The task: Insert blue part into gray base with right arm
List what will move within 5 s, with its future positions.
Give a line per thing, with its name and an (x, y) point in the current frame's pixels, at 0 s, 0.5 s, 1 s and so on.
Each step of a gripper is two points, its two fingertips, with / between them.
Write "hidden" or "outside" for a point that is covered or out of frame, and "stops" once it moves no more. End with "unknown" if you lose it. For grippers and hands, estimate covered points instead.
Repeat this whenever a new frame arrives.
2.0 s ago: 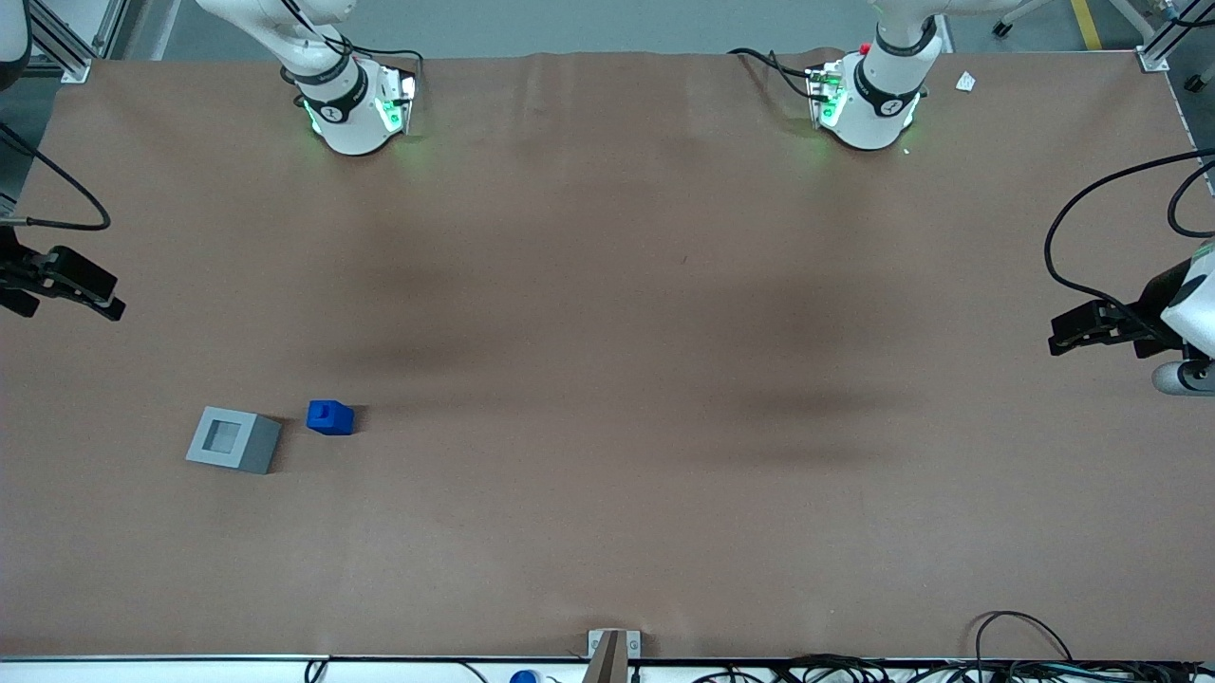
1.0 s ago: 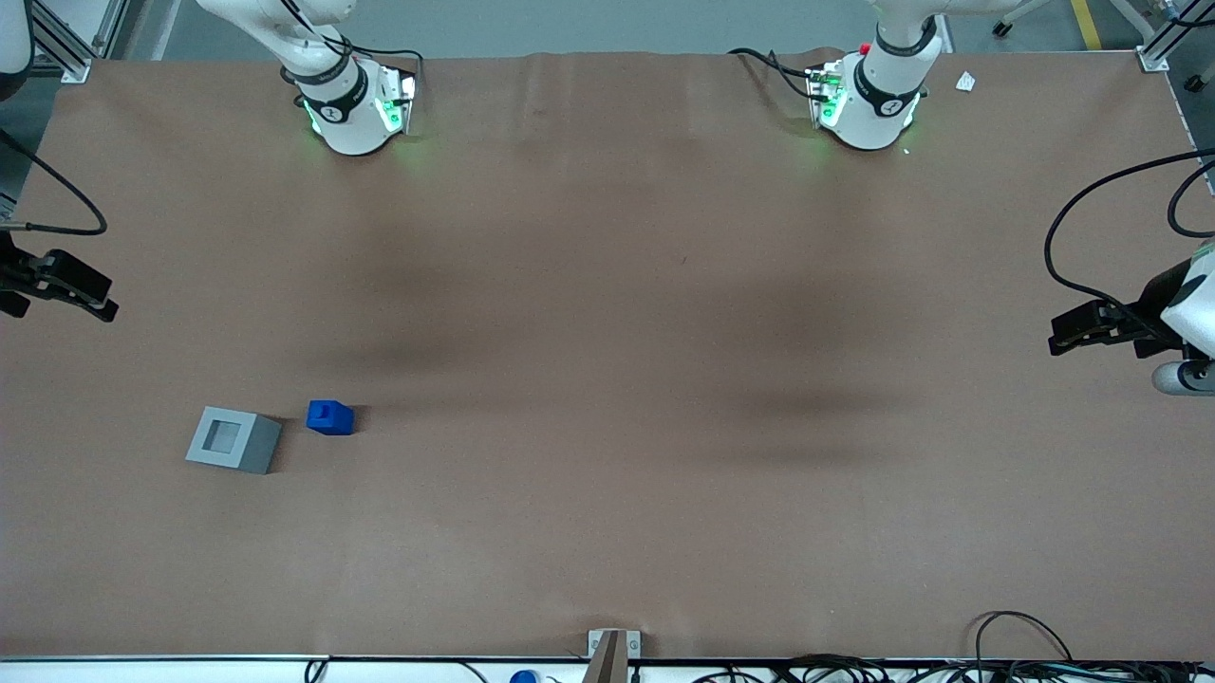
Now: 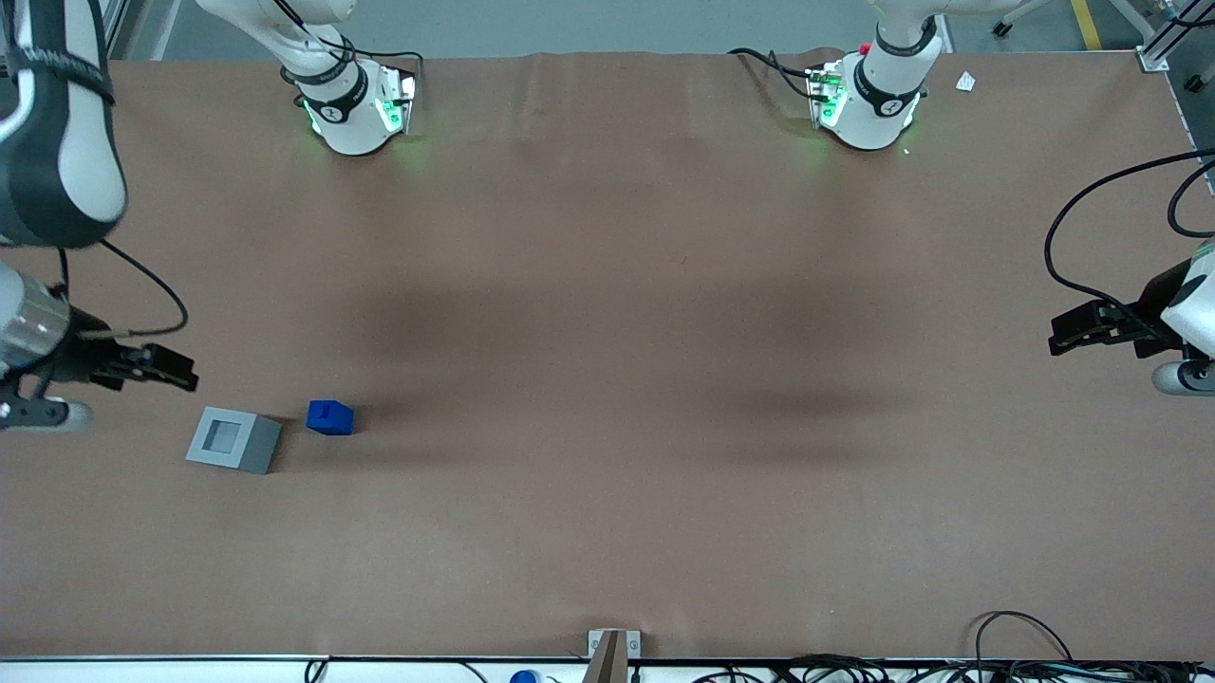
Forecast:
blue part: (330, 417) (330, 417) (330, 417) (330, 417) (330, 417) (330, 417) (330, 417) (330, 417) (330, 417) (324, 424) (299, 435)
gripper: (126, 384)/(193, 385) (227, 438)/(281, 441) (273, 445)/(324, 449) (279, 430)/(328, 435) (283, 421)/(332, 428) (295, 418)/(344, 427) (309, 409)/(358, 417) (304, 409)/(353, 412) (311, 406)/(350, 407) (318, 405)/(345, 406) (277, 424)/(305, 427)

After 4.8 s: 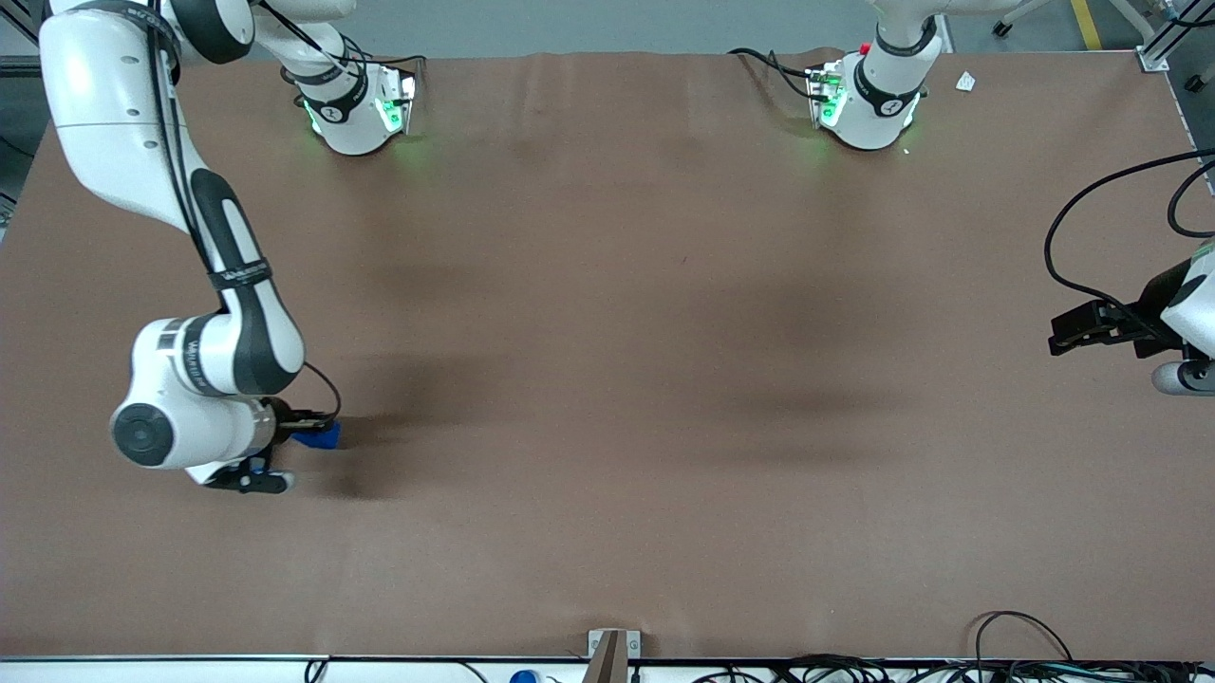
blue part: (315, 433) (262, 440) (235, 436) (221, 434) (216, 434) stops
gripper: (303, 416)/(330, 418) (248, 421)/(275, 426) (220, 419)/(248, 424) (205, 416)/(232, 422) (195, 418)/(222, 423) (197, 417)/(223, 423) (199, 418)/(225, 424) (197, 424)/(224, 429) (177, 426)/(226, 437) (174, 434)/(225, 444) (116, 446)/(180, 453)

